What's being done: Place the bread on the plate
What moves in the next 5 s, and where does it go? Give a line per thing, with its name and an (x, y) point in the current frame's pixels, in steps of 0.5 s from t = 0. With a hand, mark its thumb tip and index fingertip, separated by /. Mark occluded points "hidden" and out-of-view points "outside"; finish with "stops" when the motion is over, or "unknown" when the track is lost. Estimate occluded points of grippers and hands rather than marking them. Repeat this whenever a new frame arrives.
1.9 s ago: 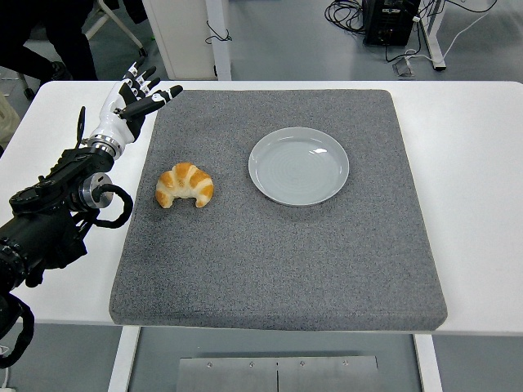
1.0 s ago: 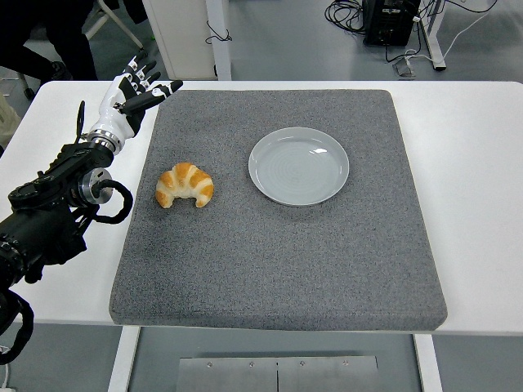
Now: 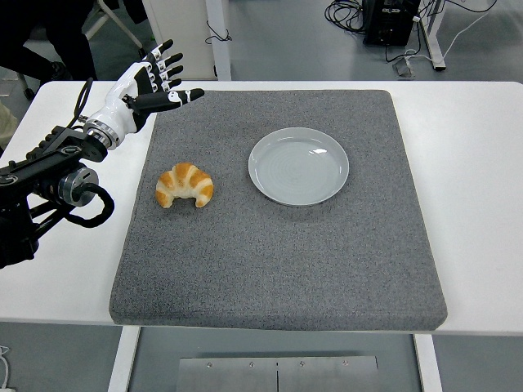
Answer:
croissant: (185, 184) (185, 184) (185, 184) (185, 184) (185, 184) (185, 184) (185, 184) (185, 184) (186, 182) (193, 172) (180, 116)
black and white robot hand: (203, 92)/(172, 41) (209, 116)/(189, 48) (192, 154)/(192, 73) (177, 192)/(192, 115) (174, 204)/(194, 133) (181, 205)/(200, 138) (185, 202)/(202, 136) (193, 202)/(207, 143) (190, 199)/(205, 157) (195, 186)/(210, 156) (182, 131)/(201, 100)

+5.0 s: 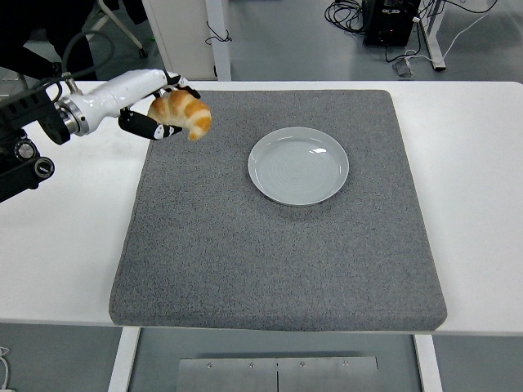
croissant: (180, 114) (172, 61) (227, 77) (275, 107) (302, 136) (301, 149) (284, 154) (276, 156) (284, 162) (290, 167) (287, 169)
black and white robot hand: (181, 129)/(200, 97) (174, 79)/(195, 44) (227, 94)/(250, 61) (272, 121)/(298, 94) (299, 148)/(324, 124) (298, 160)/(322, 138) (282, 165)/(305, 143) (274, 167)/(297, 145) (282, 172)/(306, 151) (287, 177)/(312, 156) (286, 181)/(312, 155)

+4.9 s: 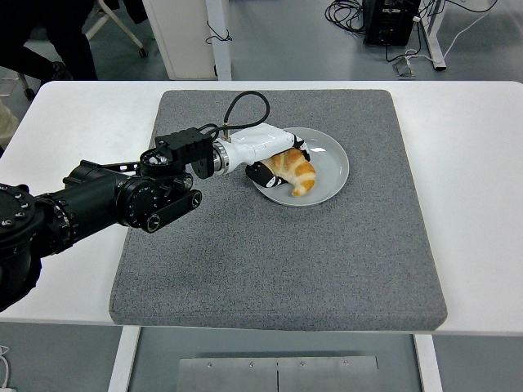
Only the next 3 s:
black and white robot hand: (286, 181)/(310, 160) (286, 180)/(319, 134) (308, 137)/(334, 67) (316, 86)/(326, 9) (257, 17)/(219, 0) (207, 26)/(171, 0) (195, 53)/(163, 20)

